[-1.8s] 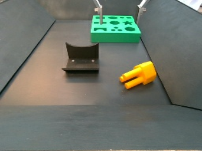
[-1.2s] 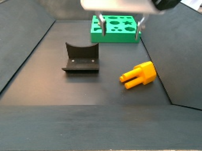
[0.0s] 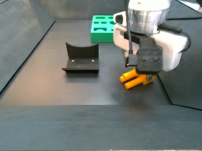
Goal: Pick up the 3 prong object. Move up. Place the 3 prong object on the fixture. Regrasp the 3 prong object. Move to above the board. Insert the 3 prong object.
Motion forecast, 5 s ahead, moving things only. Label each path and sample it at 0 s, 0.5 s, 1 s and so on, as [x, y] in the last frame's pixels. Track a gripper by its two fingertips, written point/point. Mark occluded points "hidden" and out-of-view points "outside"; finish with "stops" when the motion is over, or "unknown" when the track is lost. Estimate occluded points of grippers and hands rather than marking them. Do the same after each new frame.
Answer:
orange three-prong object: [140, 75] [140, 75] [141, 75] [141, 74] [141, 72] [143, 64] [146, 51] [146, 36] [144, 21] [140, 9] [127, 9]
gripper: [128, 67]/[147, 79] [136, 73]/[153, 87] [142, 76]/[149, 82] [140, 74]/[148, 80] [141, 73]/[148, 79] [143, 65]/[151, 71] [145, 54]/[154, 60] [150, 40]/[160, 46] [155, 26]/[166, 31] [136, 14]/[148, 18] [121, 8]/[134, 10]

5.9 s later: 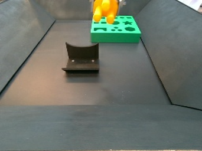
orange three-prong object: [105, 9] [97, 12] [89, 14] [85, 24] [83, 37] [83, 50] [82, 52] stops
gripper: [98, 12]/[111, 14] [90, 14]/[102, 15] [83, 13]/[95, 14] [75, 13]/[87, 14] [78, 31]/[89, 31] [77, 48]/[87, 47] [77, 48]/[87, 48] [69, 40]/[92, 40] [65, 23]/[91, 22] [66, 5]/[92, 3] [66, 5]/[92, 2]

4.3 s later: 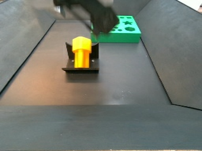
orange three-prong object: [82, 52] [82, 52] [82, 52] [82, 52] [82, 52] [82, 52] [82, 52] [82, 52] [82, 52] [82, 52] [81, 44]
gripper: [65, 14]/[91, 13] [66, 4]/[92, 2] [66, 6]/[92, 3] [66, 7]/[92, 3] [66, 6]/[93, 4] [66, 5]/[94, 3] [66, 5]/[94, 3] [70, 25]/[96, 22] [72, 41]/[95, 39] [72, 51]/[94, 49] [77, 42]/[87, 42]

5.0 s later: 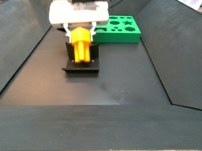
orange three-prong object: [81, 44] [80, 23] [80, 5] hidden hidden hidden hidden hidden hidden [113, 3] [115, 10]
gripper: [77, 42]/[87, 42] [75, 24]/[87, 24] [74, 4]/[87, 4] outside outside outside outside outside outside outside [114, 7]/[119, 9]

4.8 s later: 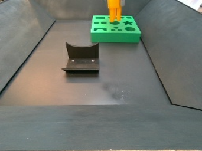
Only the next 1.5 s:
orange three-prong object: [115, 8] [116, 14] [116, 15] [116, 17]
gripper: [113, 3]/[119, 5] [115, 9]/[120, 11] [117, 13]/[121, 15] [115, 15]/[120, 17]

